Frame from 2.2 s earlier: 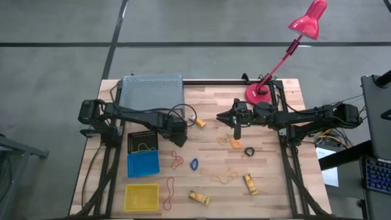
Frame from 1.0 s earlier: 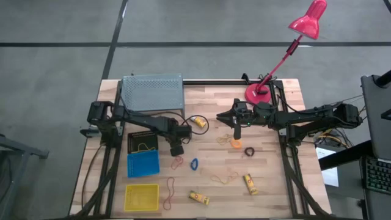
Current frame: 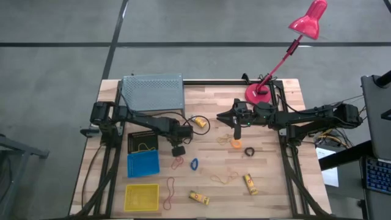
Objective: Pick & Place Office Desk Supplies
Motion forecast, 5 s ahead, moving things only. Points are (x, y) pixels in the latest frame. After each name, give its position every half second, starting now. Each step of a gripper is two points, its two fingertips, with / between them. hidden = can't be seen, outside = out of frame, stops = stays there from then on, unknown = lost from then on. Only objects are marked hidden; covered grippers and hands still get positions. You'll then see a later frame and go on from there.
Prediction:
robot's left gripper: (178, 142)/(178, 142) (181, 137)/(181, 137) (173, 126)/(173, 126) (160, 120)/(160, 120) (147, 124)/(147, 124) (139, 128)/(139, 128) (137, 128)/(137, 128) (141, 137)/(141, 137) (144, 142)/(144, 142) (143, 142)/(146, 144) (150, 136)/(154, 139)

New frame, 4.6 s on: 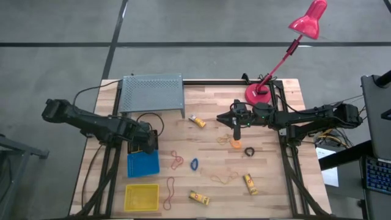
robot's left gripper: (143, 141)/(146, 144) (154, 132)/(157, 135) (175, 127)/(177, 132) (172, 123)/(174, 127) stops
robot's right gripper: (216, 119)/(216, 117) (216, 119)/(216, 117) (216, 119)/(216, 117) (216, 119)/(216, 117) (216, 119)/(216, 117) (216, 127)/(216, 125) (223, 130)/(223, 128) (224, 136)/(224, 131) (223, 140)/(223, 134) (223, 143)/(223, 137) (223, 140)/(223, 138)

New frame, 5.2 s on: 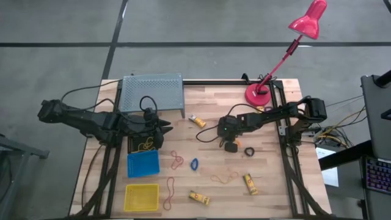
yellow rubber band: (224, 139) (219, 134) (207, 126) (198, 120) (194, 122) (190, 125) (184, 129) (178, 133) (173, 134) (170, 132) (169, 130)
robot's left gripper: (171, 124)/(173, 128) (171, 124)/(173, 128) (171, 124)/(173, 128) (167, 136)/(167, 141) (166, 136)/(167, 141) (169, 131)/(171, 135) (170, 130)/(172, 131) stops
robot's right gripper: (222, 139)/(222, 139) (216, 135)/(216, 135) (201, 124)/(201, 124) (199, 119)/(199, 119) (198, 121)/(198, 121) (189, 125)/(189, 125) (182, 132)/(182, 132) (180, 134)/(180, 134) (171, 135)/(171, 135) (172, 129)/(172, 129) (173, 124)/(173, 124)

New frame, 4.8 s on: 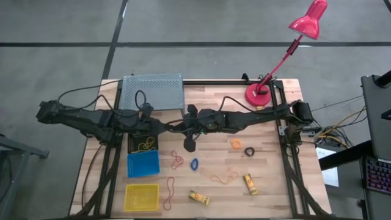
yellow rubber band: (169, 131) (170, 130) (170, 130) (171, 130) (171, 130) (171, 130) (160, 133) (151, 135) (149, 141) (145, 146) (144, 147)
robot's left gripper: (172, 128)/(174, 128) (172, 127)/(174, 128) (172, 126)/(174, 128) (173, 127)/(173, 127) (173, 127)/(173, 127) (173, 127)/(173, 127) (160, 129)/(160, 129) (141, 130)/(141, 130) (142, 137)/(143, 137) (142, 142)/(146, 142) (145, 142)/(151, 143)
robot's right gripper: (172, 127)/(172, 127) (174, 127)/(174, 127) (174, 130)/(174, 130) (174, 130)/(174, 130) (174, 133)/(174, 133) (175, 143)/(175, 140) (175, 143)/(175, 140) (176, 140)/(176, 138) stops

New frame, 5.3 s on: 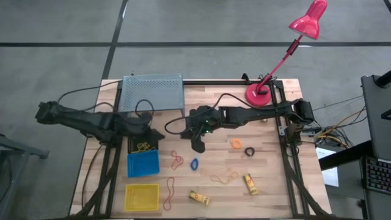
robot's left gripper: (162, 134)/(165, 137) (168, 112)/(168, 119) stops
robot's right gripper: (181, 138)/(181, 136) (207, 158)/(207, 156) (216, 172)/(215, 170) (218, 176)/(218, 174) (217, 176)/(217, 174) (216, 177)/(216, 175) (213, 179)/(214, 177) (212, 176)/(213, 174) (214, 176)/(214, 174) stops

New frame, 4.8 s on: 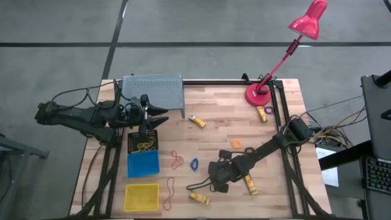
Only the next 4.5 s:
orange-yellow rubber band: hidden hidden hidden hidden hidden (194, 129) (190, 127) (184, 124) (178, 123) (177, 123)
robot's left gripper: (168, 111)/(169, 118) (168, 111)/(169, 118) (168, 111)/(169, 118) (168, 111)/(169, 118) (169, 112)/(169, 119) (169, 117)/(170, 125) (175, 122)/(176, 129) (177, 124)/(178, 131) stops
robot's right gripper: (216, 173)/(217, 171) (214, 175)/(214, 173) (216, 177)/(216, 177) (213, 168)/(213, 168) (208, 151)/(208, 151) (198, 133)/(198, 133) (189, 122)/(189, 122) (183, 120)/(183, 120) (179, 121)/(179, 121) (178, 121)/(178, 121)

